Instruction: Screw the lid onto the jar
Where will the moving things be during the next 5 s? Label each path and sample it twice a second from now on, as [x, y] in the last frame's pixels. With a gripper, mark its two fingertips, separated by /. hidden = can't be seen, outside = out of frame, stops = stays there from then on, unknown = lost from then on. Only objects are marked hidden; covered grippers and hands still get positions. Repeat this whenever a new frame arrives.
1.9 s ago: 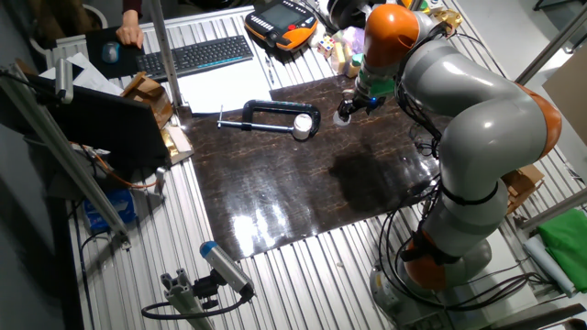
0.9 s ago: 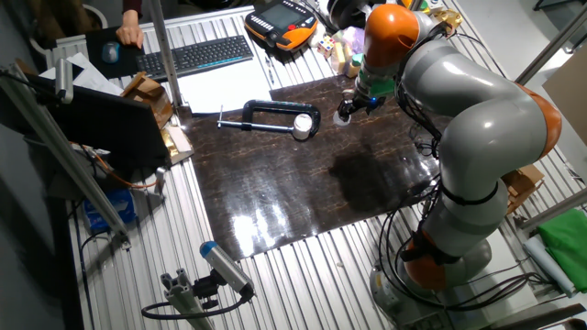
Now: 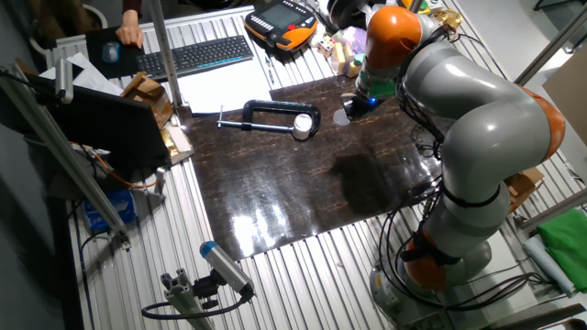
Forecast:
gripper: [350, 118]/[356, 117] [350, 119]/[350, 119] [348, 119]/[348, 119] [346, 120]/[346, 120] [345, 121]/[345, 121] [344, 120]/[344, 120] [344, 119]/[344, 119] [344, 120]/[344, 120] [344, 120]/[344, 120] [343, 118]/[343, 118] [341, 116]/[346, 116]

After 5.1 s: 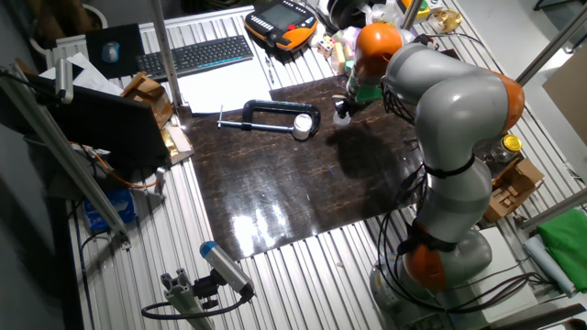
gripper: [341, 116]/[346, 115] [336, 116]/[351, 114] [331, 118]/[351, 114] [331, 119]/[351, 114] [331, 120]/[350, 115] [330, 119]/[350, 115] [329, 119]/[349, 115] [329, 120]/[349, 116] [331, 120]/[346, 116] [331, 118]/[346, 114] [329, 114]/[345, 111]

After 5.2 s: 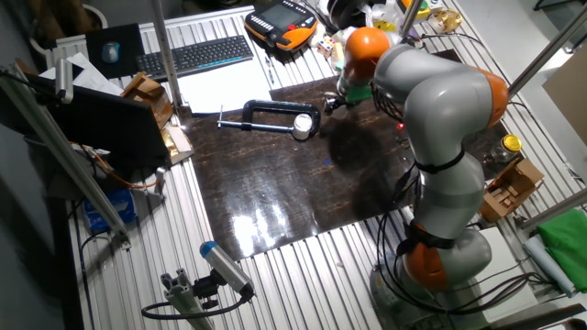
translucent white round lid: [338, 111] [331, 112] [327, 113] [323, 114] [322, 114] [320, 114] [312, 114] [309, 116] [307, 118] stops
gripper: [327, 113]/[343, 110] [321, 113]/[338, 110] [317, 114]/[334, 111] [313, 116]/[330, 114] [313, 116]/[330, 114] [308, 115]/[325, 113] [299, 116]/[317, 114] [296, 118]/[314, 116] [295, 119]/[313, 118] stops

